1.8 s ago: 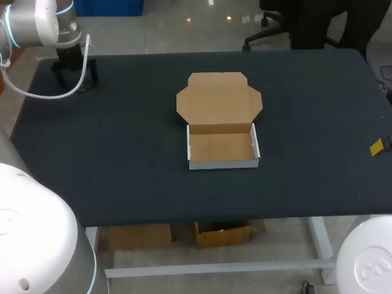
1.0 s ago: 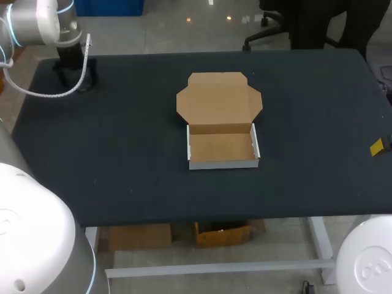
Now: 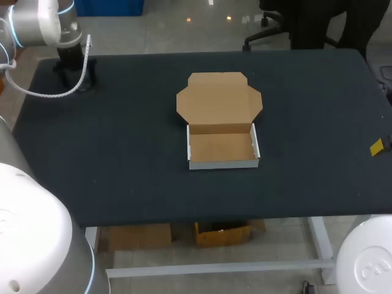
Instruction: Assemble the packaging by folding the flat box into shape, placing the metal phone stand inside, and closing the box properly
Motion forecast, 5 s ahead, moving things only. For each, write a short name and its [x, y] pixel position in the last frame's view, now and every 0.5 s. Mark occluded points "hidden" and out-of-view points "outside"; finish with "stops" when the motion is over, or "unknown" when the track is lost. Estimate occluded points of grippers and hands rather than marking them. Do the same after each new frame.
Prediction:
dark metal phone stand: [80, 80] [80, 80] [80, 80] [80, 81] [80, 81] [79, 80] [80, 80] [84, 78] [92, 80] [103, 85] [110, 90]
robot's left gripper: [80, 83] [80, 83] [80, 82] [79, 80] [79, 78] [78, 77] [78, 77] [84, 77] [93, 79] [102, 83] [110, 88]
robot's right gripper: [390, 155] [390, 155] [390, 155] [390, 155] [390, 155] [390, 155] [390, 155] [388, 148] outside outside [390, 129]

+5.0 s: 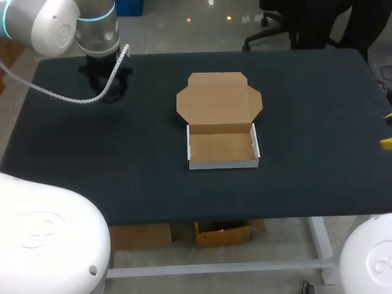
dark metal phone stand: [110, 90] [116, 94] [123, 97] [131, 100] [145, 105] [163, 113] [173, 116] [173, 116] [183, 119] [200, 130] [208, 135]
robot's left gripper: [110, 88] [116, 92] [122, 95] [130, 97] [147, 103] [164, 109] [174, 112] [174, 112] [183, 116] [200, 125] [208, 130]
robot's right gripper: [390, 129] [388, 133] [380, 129] [377, 127] stops

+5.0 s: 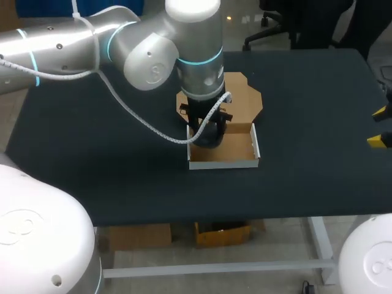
dark metal phone stand: [208, 135] [215, 138] [219, 140] [221, 141] [221, 142] stops
robot's left gripper: [208, 130] [214, 134] [218, 136] [220, 137] [220, 138] [223, 139] [222, 139] [220, 138] [222, 141] [224, 142] [224, 146]

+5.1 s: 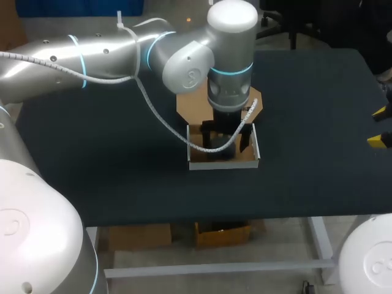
cardboard box: [221, 121] [221, 121] [222, 126] [222, 132] [222, 137] stops
dark metal phone stand: [221, 145] [223, 148] [224, 154] [224, 160] [223, 163] stops
robot's left gripper: [224, 147] [225, 153] [228, 162] [229, 171] [227, 175] [226, 178] [229, 169] [222, 147] [201, 127] [185, 115] [176, 107]

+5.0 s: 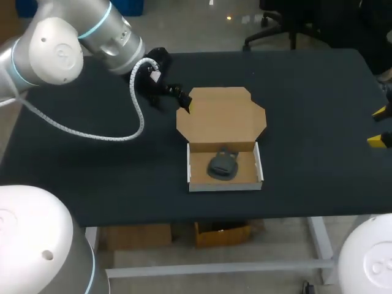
robot's left gripper: [176, 107] [167, 105] [167, 107] [170, 109] [176, 114] [182, 117] [187, 119] [190, 120] stops
robot's right gripper: [377, 127] [377, 127] [376, 125] [371, 107] [364, 91] [355, 83] [350, 76] [347, 72] [344, 71] [343, 69] [339, 65]

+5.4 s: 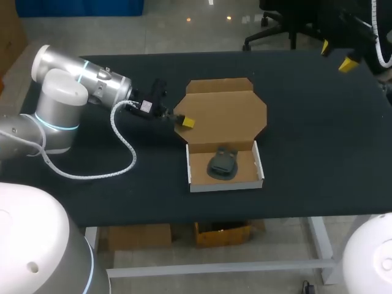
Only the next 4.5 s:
robot's right gripper: [334, 58] [324, 46] [309, 41] [298, 42] [288, 41] [282, 42] [271, 41] [256, 45] [241, 47] [228, 51]

